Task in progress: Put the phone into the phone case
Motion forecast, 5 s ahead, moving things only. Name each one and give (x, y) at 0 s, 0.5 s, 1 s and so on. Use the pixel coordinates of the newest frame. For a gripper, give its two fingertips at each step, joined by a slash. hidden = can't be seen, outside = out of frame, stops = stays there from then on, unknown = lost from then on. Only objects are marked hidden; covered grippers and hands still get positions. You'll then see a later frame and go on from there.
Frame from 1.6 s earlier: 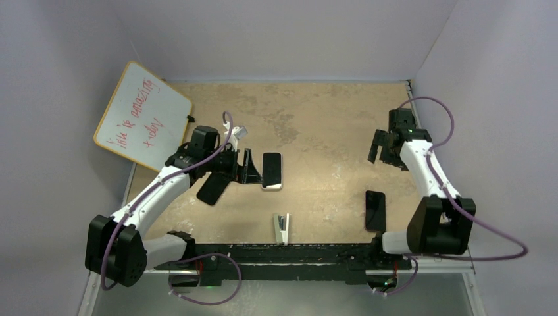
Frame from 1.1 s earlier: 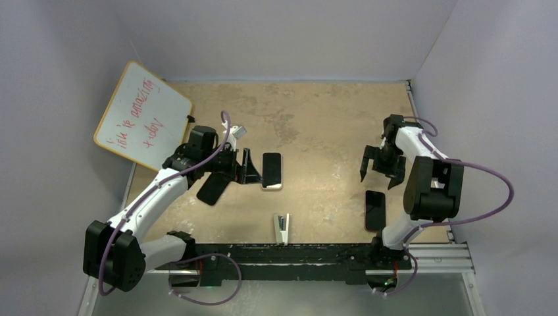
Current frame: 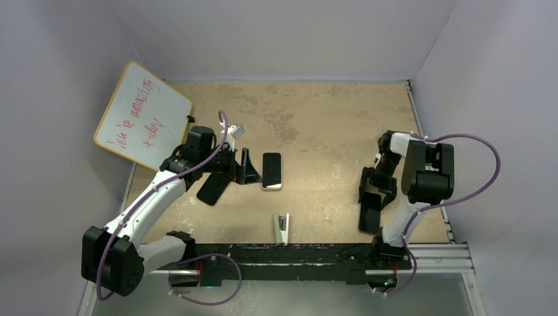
black phone with purple edge: (370, 213) (356, 196) (343, 181) (336, 175) (333, 175) (332, 175) (333, 175) (333, 175) (315, 175) (300, 179) (290, 183)
black phone case: (214, 187) (214, 187) (214, 187) (214, 187) (214, 187) (214, 187) (223, 188) (233, 188) (235, 191) stops
robot's left gripper: (248, 173)/(262, 179) (238, 172)/(255, 176) (217, 176)/(238, 176) (214, 182)/(234, 181) (215, 182)/(233, 182) (222, 182)/(237, 181) (228, 183)/(241, 183) (245, 187)/(246, 187) (249, 172)/(262, 173) (263, 163)/(272, 164) (264, 174)/(270, 175)
robot's right gripper: (361, 202)/(380, 208) (345, 188)/(364, 192) (331, 172)/(349, 173) (323, 168)/(340, 167) (321, 169)/(338, 165) (319, 173)/(339, 168) (319, 177)/(339, 171) (322, 177)/(337, 171) (310, 183)/(318, 168) (292, 192)/(290, 171) (284, 190)/(280, 169)

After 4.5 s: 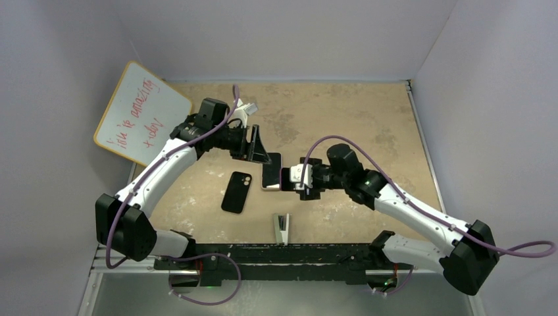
black phone with purple edge: (301, 179) (291, 183) (281, 183) (255, 174) (222, 172) (222, 178) (226, 180) (231, 183) (235, 184) (239, 184) (242, 183)
black phone case: (236, 192) (236, 192) (236, 192) (236, 192) (236, 192) (236, 192) (236, 192) (235, 192) (237, 191) (243, 187) (245, 185)
robot's left gripper: (261, 160)/(271, 161) (263, 173)/(271, 173) (267, 180)/(268, 180) (248, 168)/(249, 168) (217, 173)/(219, 173) (216, 184)/(218, 184) (220, 186)/(222, 185) (225, 190)/(227, 189) (229, 194)/(231, 193) (233, 194)/(235, 193) (235, 196)/(236, 195)
robot's right gripper: (296, 189)/(296, 168) (285, 189)/(281, 168) (282, 191)/(278, 171) (280, 193)/(282, 164) (260, 171)/(279, 165) (252, 185)/(260, 186) (245, 184)/(253, 186) (245, 184)/(250, 185) (252, 177)/(253, 177) (254, 172)/(255, 172) (252, 169)/(257, 169)

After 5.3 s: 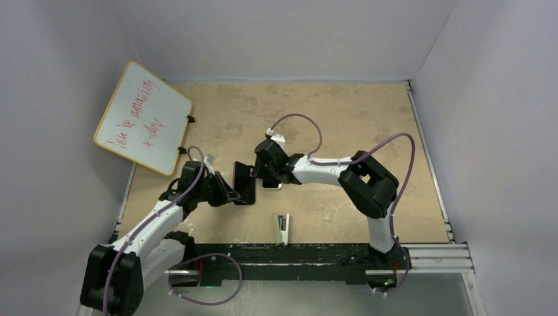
robot's left gripper: (237, 197)/(239, 196) (228, 194)/(235, 190) (225, 188)/(233, 185) (230, 186)/(233, 185) (228, 180)/(236, 177) (232, 181)/(235, 180) (234, 181)/(238, 179) (229, 185)/(234, 182) stops
robot's right gripper: (253, 172)/(260, 173) (251, 173)/(258, 174) (250, 176)/(260, 176) (246, 178)/(256, 179) (249, 179)/(255, 179) (247, 180)/(254, 180) (248, 181)/(254, 180) (242, 181)/(253, 181) (240, 180)/(252, 181) (232, 177)/(241, 179) (240, 183)/(241, 183)

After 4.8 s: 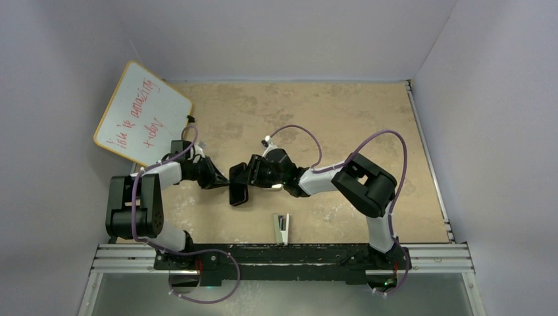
black phone with purple edge: (239, 183) (254, 170) (260, 164) (259, 167) (259, 168) (259, 167) (258, 165) (258, 165) (259, 162) (258, 157) (257, 151)
black phone case: (239, 184) (254, 171) (260, 164) (259, 167) (259, 168) (259, 167) (258, 165) (258, 165) (259, 162) (258, 157) (257, 151)
robot's left gripper: (228, 183)/(229, 182) (228, 185)/(233, 181) (231, 159)/(239, 155) (245, 152)/(247, 153) (251, 153)/(252, 152) (248, 152)/(249, 153) (248, 149)/(248, 148) (246, 147)/(247, 147) (245, 143)/(246, 144) (246, 144)/(247, 144) (245, 161)/(248, 159)
robot's right gripper: (236, 180)/(242, 182) (244, 181)/(244, 181) (262, 159)/(262, 159) (260, 165)/(260, 165) (261, 167)/(261, 167) (260, 164)/(260, 164) (262, 164)/(262, 164) (261, 163)/(261, 163) (263, 164)/(263, 164) (263, 163)/(263, 163) (264, 150)/(264, 150)

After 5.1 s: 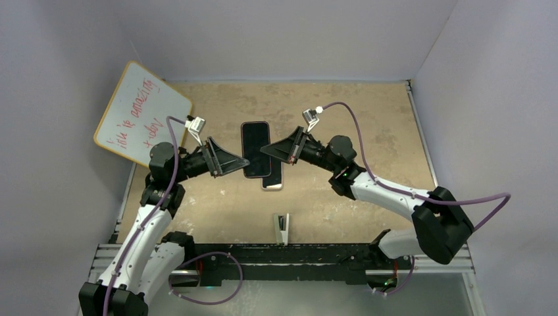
black phone with purple edge: (256, 149) (257, 154) (258, 160) (260, 166) stops
black phone case: (256, 149) (257, 154) (258, 160) (260, 166) stops
robot's right gripper: (262, 148)/(262, 148) (261, 147)/(261, 147) (261, 156)/(262, 156) (264, 164)/(265, 164) (265, 162)/(267, 163) (265, 154)/(265, 154) (265, 157)/(265, 157) (262, 154)/(262, 154) (263, 151)/(265, 152) (266, 143)/(267, 144) (271, 151)/(271, 151)

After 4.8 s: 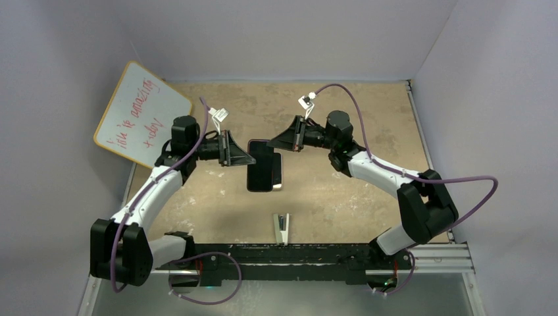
black phone with purple edge: (260, 165) (260, 164) (261, 162) (264, 161) (267, 160) (267, 163) (269, 173) (269, 179) (279, 180) (295, 173) (305, 174)
black phone case: (260, 165) (260, 164) (261, 162) (264, 161) (267, 160) (267, 163) (269, 173) (269, 179) (279, 180) (295, 173) (305, 174)
robot's left gripper: (254, 160)/(255, 160) (255, 167)/(257, 167) (254, 159)/(255, 158) (256, 152)/(256, 152) (261, 152)/(261, 151) (260, 150)/(261, 150) (262, 151)/(264, 150) (264, 151)/(264, 151) (255, 148)/(262, 149) (237, 152)/(253, 155) (228, 157)/(246, 161)
robot's right gripper: (267, 143)/(268, 143) (272, 151)/(272, 151) (277, 165)/(281, 161) (272, 180)/(273, 175) (269, 175)/(272, 173) (272, 175)/(272, 175) (275, 187)/(275, 187) (278, 194)/(278, 194) (278, 195)/(278, 195) (304, 182)/(304, 182) (308, 181)/(311, 182)

